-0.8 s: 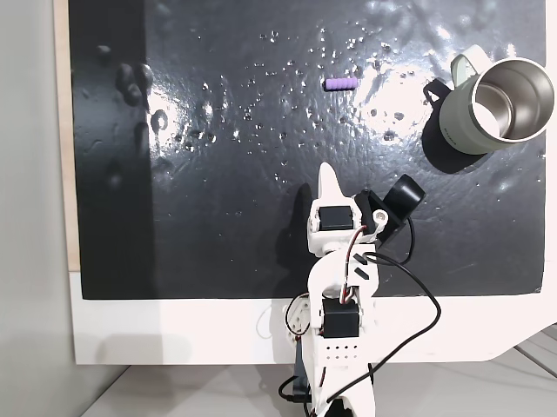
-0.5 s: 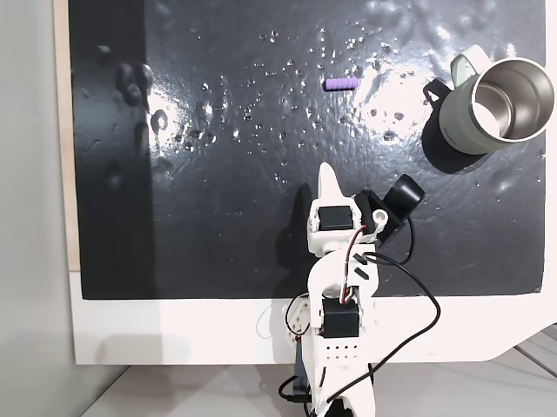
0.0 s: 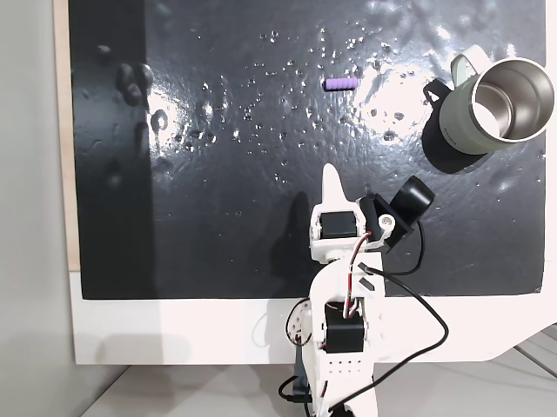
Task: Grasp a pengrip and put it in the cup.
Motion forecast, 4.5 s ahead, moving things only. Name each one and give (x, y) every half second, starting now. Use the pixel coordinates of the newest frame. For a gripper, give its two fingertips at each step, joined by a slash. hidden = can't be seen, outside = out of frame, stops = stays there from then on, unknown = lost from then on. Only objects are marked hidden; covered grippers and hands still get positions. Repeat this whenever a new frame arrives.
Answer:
purple pen grip: (341, 84) (341, 84) (341, 84) (341, 84) (341, 84) (342, 84) (348, 71) (373, 58) (461, 78) (531, 95)
gripper: (337, 167)/(337, 166) (329, 143)/(329, 142) (351, 108)/(356, 84) (346, 99)/(352, 71) (345, 99)/(348, 71) (351, 98)/(353, 73) (357, 84)/(357, 83) (371, 51)/(371, 49) (474, 79)/(475, 78) (555, 98)/outside

